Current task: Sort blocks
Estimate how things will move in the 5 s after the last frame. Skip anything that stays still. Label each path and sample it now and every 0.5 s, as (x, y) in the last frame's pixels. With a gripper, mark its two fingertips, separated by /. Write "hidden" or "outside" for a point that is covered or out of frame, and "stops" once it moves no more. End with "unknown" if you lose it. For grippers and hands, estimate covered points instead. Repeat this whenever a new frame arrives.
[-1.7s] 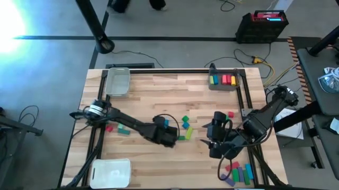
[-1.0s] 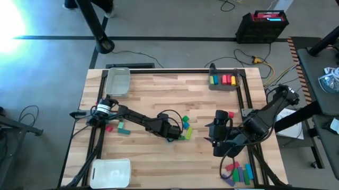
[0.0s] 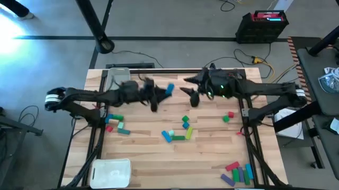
blue rectangular block: (169, 89) (165, 76) (161, 63) (161, 85) (146, 115) (133, 126) (132, 128) hidden hidden hidden (151, 92)
left gripper: (171, 95)/(166, 90) (167, 83)/(164, 78) (163, 71)/(162, 66) (163, 71)/(163, 66) (158, 81)/(153, 77) (143, 104)/(135, 100) (135, 124)/(126, 118) (135, 130)/(128, 123) (134, 130)/(129, 125) (144, 118)/(139, 115) (155, 97)/(150, 93)
right gripper: (180, 88)/(183, 79) (170, 79)/(173, 71) (160, 70)/(163, 63) (160, 66)/(161, 62) (167, 75)/(168, 73) (172, 83)/(174, 79) (173, 85)/(174, 77) (176, 91)/(178, 83) (174, 100)/(176, 93) (173, 105)/(176, 97) (155, 91)/(156, 83)

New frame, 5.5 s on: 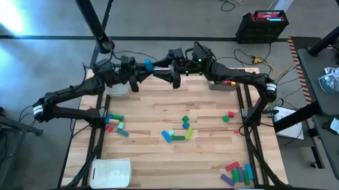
blue rectangular block: (149, 66) (152, 64) (155, 62) (157, 62) (159, 63) hidden (220, 79) stops
left gripper: (153, 72)/(150, 66) (156, 70)/(153, 64) (158, 68)/(156, 63) (160, 70)/(156, 63) (153, 73)/(147, 63) (139, 77)/(134, 66) (136, 80)/(131, 71) (138, 78)/(131, 69) (138, 76)/(132, 67) (137, 78)/(130, 69) (136, 97)/(131, 89)
right gripper: (153, 74)/(153, 64) (154, 72)/(154, 62) (155, 69)/(156, 60) (156, 68)/(157, 61) (171, 68)/(173, 64) (202, 71)/(205, 69) (218, 78)/(223, 78) (218, 79)/(223, 79) (218, 80)/(223, 80) (217, 79)/(222, 79) (219, 77)/(224, 77)

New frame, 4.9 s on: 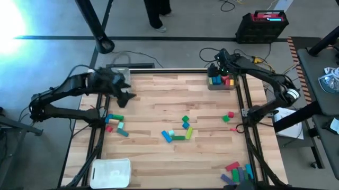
left gripper: (136, 95)/(131, 87) (134, 105)/(128, 98) (127, 110)/(120, 104) (126, 109)/(119, 102) (126, 109)/(119, 102) (125, 110)/(118, 104) (119, 121)/(117, 111) (118, 121)/(118, 112) (118, 122)/(118, 115) (123, 118)/(124, 113) (138, 107)/(138, 102)
right gripper: (218, 77)/(224, 77) (220, 76)/(224, 76) (221, 80)/(224, 80) (221, 80)/(224, 80) (221, 80)/(224, 80) (221, 77)/(224, 77) (213, 78)/(217, 76) (209, 82)/(212, 79) (208, 83)/(211, 79) (203, 84)/(205, 79) (189, 86)/(191, 79)

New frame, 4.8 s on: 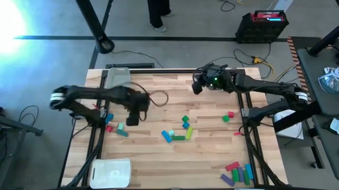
green rectangular block: hidden hidden (165, 88) (167, 85) (191, 80) hidden (223, 79) stops
left gripper: (130, 112)/(131, 107) (149, 99)/(150, 93) (165, 87)/(165, 82) (168, 84)/(168, 79) (158, 83)/(156, 76) (149, 83)/(146, 75) (149, 85)/(146, 78) (143, 94)/(140, 86) (132, 106)/(130, 97) (121, 117)/(120, 108) (116, 123)/(117, 115)
right gripper: (195, 84)/(197, 78) (180, 88)/(182, 81) (168, 91)/(169, 83) (166, 90)/(169, 84) (188, 84)/(191, 79) (214, 79)/(217, 77) (221, 79)/(225, 79) (219, 79)/(224, 78) (216, 78)/(220, 76) (212, 76)/(217, 74) (211, 76)/(216, 74)

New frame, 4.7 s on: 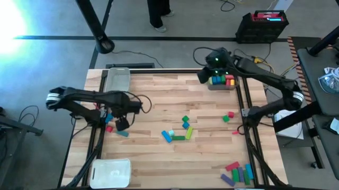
plain wooden block: (113, 124) hidden hidden hidden hidden hidden (171, 87) (175, 86) (181, 84) hidden hidden
left gripper: (116, 122)/(116, 112) (117, 124)/(117, 116) (117, 127)/(118, 120) (122, 126)/(122, 121) (141, 111)/(140, 106) (161, 97)/(158, 92) (173, 88)/(169, 83) (171, 86)/(168, 81) (161, 81)/(160, 77) (150, 77)/(147, 72) (149, 80)/(145, 76)
right gripper: (211, 75)/(216, 73) (212, 77)/(217, 75) (213, 79)/(217, 77) (210, 81)/(215, 79) (195, 86)/(199, 82) (179, 91)/(182, 85) (170, 93)/(173, 87) (173, 91)/(176, 86) (190, 86)/(194, 82) (219, 78)/(222, 75) (218, 84)/(219, 81)

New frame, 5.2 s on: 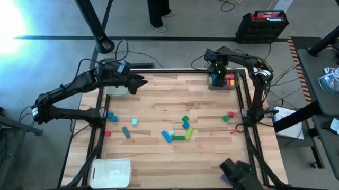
left gripper: (148, 82)/(145, 77) (147, 79)/(143, 75) (146, 80)/(141, 75) (144, 82)/(139, 77) (142, 84)/(137, 79) (145, 99)/(140, 93) (134, 115)/(131, 109) (133, 122)/(133, 115) (133, 124)/(135, 117) (135, 123)/(136, 119) (139, 100)/(139, 95)
right gripper: (218, 87)/(218, 83) (218, 87)/(218, 83) (216, 86)/(216, 82) (212, 84)/(213, 79) (208, 82)/(210, 77) (186, 100)/(188, 93) (176, 108)/(179, 99) (176, 108)/(179, 99) (176, 96)/(178, 87) (177, 96)/(177, 87) (183, 82)/(183, 74)

